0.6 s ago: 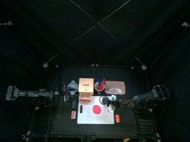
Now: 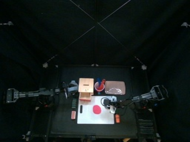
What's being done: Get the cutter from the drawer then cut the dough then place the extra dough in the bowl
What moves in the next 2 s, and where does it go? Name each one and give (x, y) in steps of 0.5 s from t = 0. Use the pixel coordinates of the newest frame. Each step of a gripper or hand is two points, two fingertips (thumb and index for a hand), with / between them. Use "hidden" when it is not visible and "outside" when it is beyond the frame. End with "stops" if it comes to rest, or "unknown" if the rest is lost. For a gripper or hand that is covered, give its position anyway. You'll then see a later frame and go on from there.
left gripper: (77, 85)/(78, 89) (78, 78)/(80, 84) (80, 73)/(82, 82) (83, 72)/(84, 82) (83, 73)/(84, 82)
right gripper: (112, 100)/(111, 110) (101, 101)/(100, 112) (94, 102)/(92, 113) (91, 101)/(90, 111) (90, 98)/(88, 109)
human hand: outside outside (61, 140)/(66, 135) (62, 139)/(69, 134) (63, 138)/(70, 134)

